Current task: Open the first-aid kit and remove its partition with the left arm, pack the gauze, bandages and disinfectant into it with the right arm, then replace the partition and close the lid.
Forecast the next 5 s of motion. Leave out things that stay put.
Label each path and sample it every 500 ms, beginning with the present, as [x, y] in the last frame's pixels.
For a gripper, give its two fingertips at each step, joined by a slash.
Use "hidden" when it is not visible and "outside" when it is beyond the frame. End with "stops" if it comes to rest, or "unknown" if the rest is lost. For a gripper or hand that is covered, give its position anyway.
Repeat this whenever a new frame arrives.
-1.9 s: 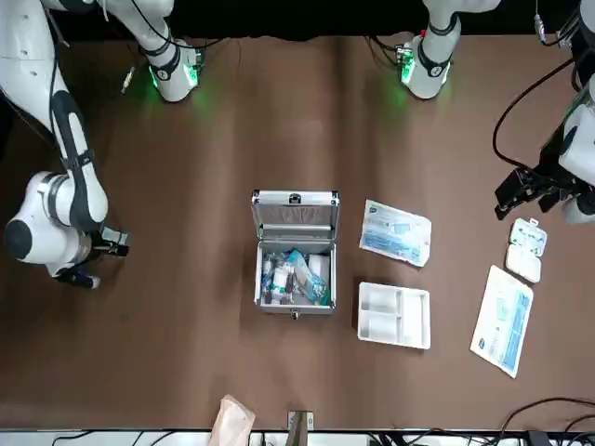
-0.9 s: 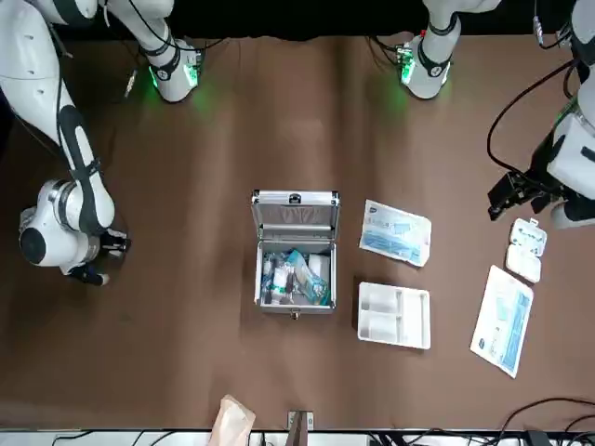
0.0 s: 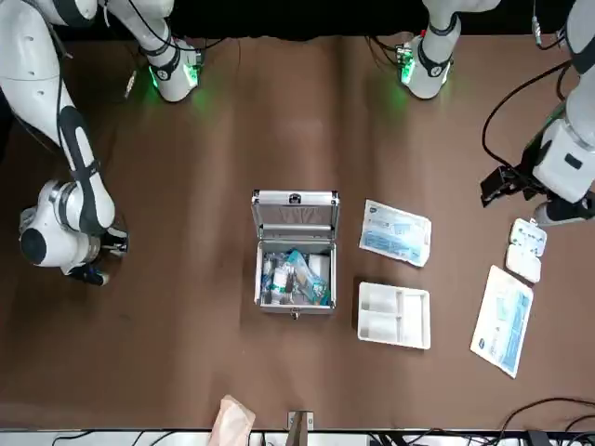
small clear plastic packet: [114, 245] [119, 256] [150, 263] [191, 263] [237, 259] [275, 266] [298, 264] [310, 282] stops
left gripper: [124, 249]/[125, 242] [128, 256]/[129, 249] [156, 266]/[158, 260] [195, 268]/[197, 262] [240, 263]/[243, 257] [278, 264]/[281, 259] [303, 259]/[306, 254] [310, 262]/[316, 253] [294, 253]/[300, 245] [240, 252]/[245, 244] [179, 251]/[184, 244]
right gripper: [484, 206]/[482, 197] [489, 208]/[485, 199] [501, 211]/[497, 202] [499, 210]/[495, 201] [487, 205]/[483, 196] [484, 204]/[481, 195] [483, 205]/[480, 196] [485, 208]/[482, 199] [484, 210]/[481, 200] [484, 213]/[481, 204] [484, 217]/[481, 207]

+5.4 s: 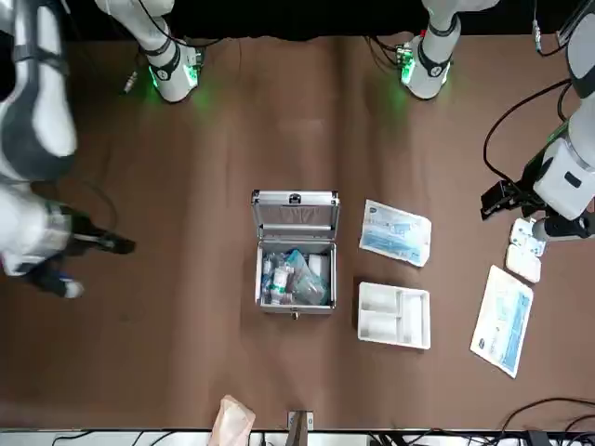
blue and white gauze packet: hidden [34, 220] [34, 220] [34, 220] [34, 220] [34, 220] [35, 219] [36, 216] [38, 218] [43, 224] [50, 242]
left gripper: [131, 251]/[135, 244] [64, 247]/[67, 241] [39, 236]/[42, 230] [39, 231]/[41, 223] [41, 228]/[43, 220] [42, 228]/[43, 220] [43, 228]/[44, 220] [42, 225]/[43, 220] [41, 227]/[42, 223] [45, 232]/[46, 228] [53, 253]/[54, 249]
right gripper: [484, 219]/[481, 210] [485, 209]/[482, 199] stops

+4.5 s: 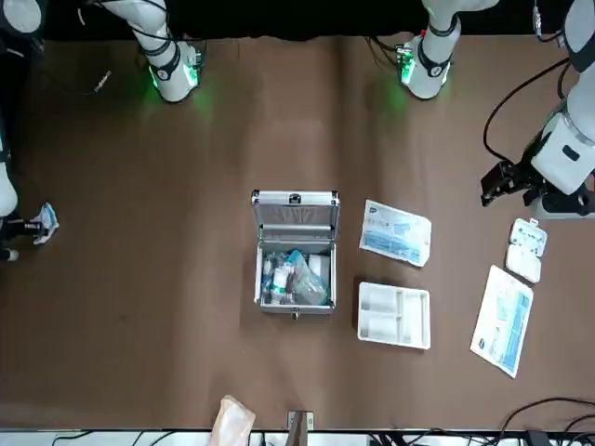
blue and white gauze packet: [44, 224] [51, 243] [96, 260] [160, 262] [217, 262] [244, 265] [272, 268] [291, 269] [292, 267] stops
left gripper: [46, 232]/[46, 229] [53, 255]/[54, 250] [97, 275]/[99, 270] [157, 276]/[159, 271] [212, 275]/[215, 270] [240, 277]/[243, 273] [268, 280]/[272, 276] [288, 282]/[292, 278] [290, 284]/[294, 279] [286, 288]/[292, 282] [272, 290]/[278, 283]
right gripper: [484, 205]/[482, 196] [484, 205]/[481, 196] [483, 205]/[481, 196] [483, 205]/[481, 196] [483, 205]/[481, 196] [482, 205]/[480, 196] [481, 205]/[479, 195] [480, 206]/[477, 196] [471, 211]/[469, 201] [446, 221]/[443, 211] [433, 237]/[430, 226]

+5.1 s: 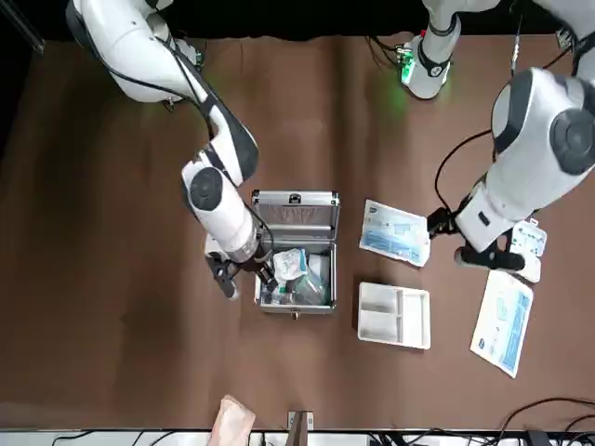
white partition tray: [394, 315] [394, 315] [394, 315] [394, 315] [394, 315] [394, 315] [394, 316] [394, 318] [406, 325] [393, 312] [371, 292]
left gripper: [270, 290]/[276, 283] [222, 286]/[228, 278] [182, 273]/[188, 264] [156, 265]/[162, 256] [131, 259]/[136, 249] [92, 239]/[96, 229] [77, 225]/[81, 215] [76, 221]/[79, 211] [74, 221]/[77, 211] [70, 220]/[74, 210] [66, 219]/[70, 209]
right gripper: [431, 239]/[429, 229] [414, 268]/[412, 258] [397, 298]/[395, 288] [387, 310]/[385, 299] [387, 310]/[386, 298] [390, 307]/[390, 299] [391, 305]/[391, 301] [393, 307]/[393, 303] [405, 312]/[405, 308] [393, 299]/[393, 296] [370, 280]/[370, 276]

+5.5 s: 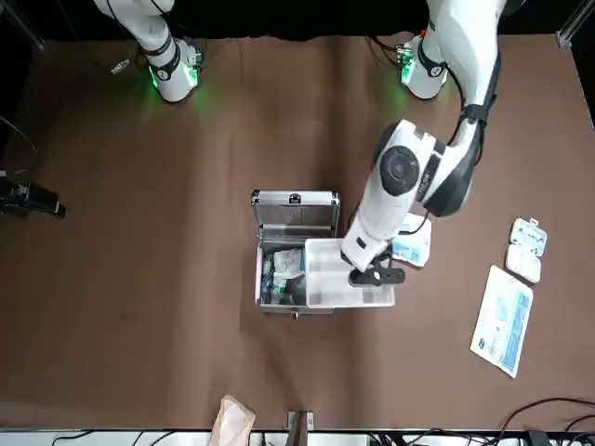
white partition tray: [350, 273] [330, 267] [315, 267] [303, 268] [300, 273] [300, 274] [300, 273] [300, 269] [299, 271] stops
right gripper: [350, 261]/[350, 257] [331, 255]/[331, 252] [316, 255]/[316, 251] [304, 256]/[304, 253] [300, 261]/[300, 257] [299, 262]/[299, 258] [300, 261]/[300, 257] [300, 258]/[300, 254] [299, 258]/[299, 255] stops

